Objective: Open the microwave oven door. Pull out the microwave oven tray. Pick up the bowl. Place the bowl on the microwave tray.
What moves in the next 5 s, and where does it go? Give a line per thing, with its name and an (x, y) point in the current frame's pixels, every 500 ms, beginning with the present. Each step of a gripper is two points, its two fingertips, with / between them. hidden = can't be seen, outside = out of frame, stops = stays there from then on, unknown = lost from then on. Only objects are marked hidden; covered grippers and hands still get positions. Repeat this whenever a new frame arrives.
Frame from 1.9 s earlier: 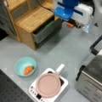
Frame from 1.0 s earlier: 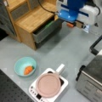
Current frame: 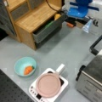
black-framed glass oven door: (98, 52) (98, 52) (98, 52) (98, 52) (98, 52) (98, 52) (98, 52) (98, 52) (98, 52) (97, 52) (93, 51)
gripper: (79, 19)/(94, 23) (87, 20)/outside (91, 22)/outside (98, 26)/outside (100, 31)/outside outside outside outside outside outside (94, 41)/outside

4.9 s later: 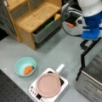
black-framed glass oven door: (93, 51) (91, 50) (89, 49) (87, 49) (86, 49) (85, 49) (84, 50) (83, 50) (83, 50) (83, 51) (83, 52)
gripper: (95, 41)/outside (92, 40)/outside (86, 36)/(98, 34) (82, 40)/(94, 38) (81, 43)/(93, 42) (79, 44)/(91, 41) (74, 44)/(84, 41) (73, 44)/(84, 41) (72, 43)/(82, 40) (70, 41)/(81, 38) (75, 41)/(86, 37)

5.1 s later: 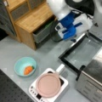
gripper: (76, 41)/(88, 37) (82, 45)/(94, 38) (87, 47)/(99, 39) (92, 51)/outside (92, 55)/outside (94, 58)/outside (98, 60)/outside (100, 61)/outside (100, 62)/outside outside outside

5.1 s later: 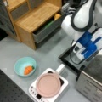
silver oven tray: hidden (98, 59) (95, 57) (95, 57) (93, 55) stops
gripper: outside (98, 54)/(100, 52) (93, 51)/(95, 50) (92, 51)/(94, 49) (90, 50)/(91, 48) (90, 50)/(92, 48) (87, 52)/(95, 46) (84, 51)/(95, 44) (85, 46)/(98, 40) (82, 39)/(96, 36) (78, 31)/(92, 32)

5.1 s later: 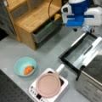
gripper: (77, 31)/(91, 32) (70, 30)/(83, 33) (63, 32)/(76, 35) (52, 38)/(65, 42) (43, 35)/(55, 40) (31, 34)/(42, 40) (21, 35)/(30, 41) (12, 41)/(21, 47) (10, 45)/(19, 51) (13, 53)/(22, 59) (13, 56)/(22, 62)

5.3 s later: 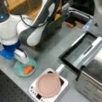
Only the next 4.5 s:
teal bowl with toy carrot: (25, 67) (25, 67) (25, 67) (26, 66) (27, 65) (27, 65) (39, 60) (51, 55) (63, 51) (73, 44)
gripper: (13, 57)/(22, 63) (14, 59)/(23, 65) (15, 60)/(23, 66) (16, 61)/(22, 65) (19, 64)/(19, 64) (21, 60)/(21, 61) (29, 59)/(29, 59) (42, 53)/(42, 53) (53, 48)/(53, 48) (64, 38)/(64, 39)

